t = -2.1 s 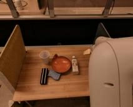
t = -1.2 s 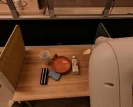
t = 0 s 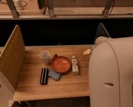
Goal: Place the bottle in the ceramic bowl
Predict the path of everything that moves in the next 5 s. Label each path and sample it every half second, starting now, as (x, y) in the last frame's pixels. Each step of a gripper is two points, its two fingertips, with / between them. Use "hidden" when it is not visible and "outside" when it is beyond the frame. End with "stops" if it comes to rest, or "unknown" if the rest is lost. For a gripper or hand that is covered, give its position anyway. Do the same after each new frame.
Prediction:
robot's right gripper: (84, 56)/(96, 56) (84, 56)/(96, 56) (82, 56)/(94, 55) (76, 59)/(87, 58) (75, 60)/(86, 58) (72, 64)/(82, 62) (70, 65)/(81, 64) (71, 64)/(81, 63) (71, 63)/(82, 61) (76, 61)/(86, 60) (74, 62)/(85, 61)

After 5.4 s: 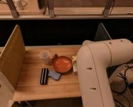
small white-capped bottle: (76, 66) (76, 66) (76, 66) (76, 66) (76, 66) (77, 65) (77, 62) (77, 59) (73, 57) (68, 57) (63, 61)
robot's right gripper: (73, 63)/(83, 62) (72, 64)/(82, 63) (72, 63)/(83, 62) (73, 63)/(83, 63) (72, 65)/(82, 64) (72, 65)/(78, 64) (74, 63)/(75, 63) (75, 57)/(75, 57) (71, 56)/(71, 56) (65, 57)/(66, 56) (60, 60)/(61, 59)

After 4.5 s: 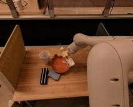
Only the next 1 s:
small white-capped bottle: (68, 57) (63, 61) (64, 61)
robot's right gripper: (65, 57)/(66, 56) (60, 60)/(61, 59) (58, 62)/(63, 58)

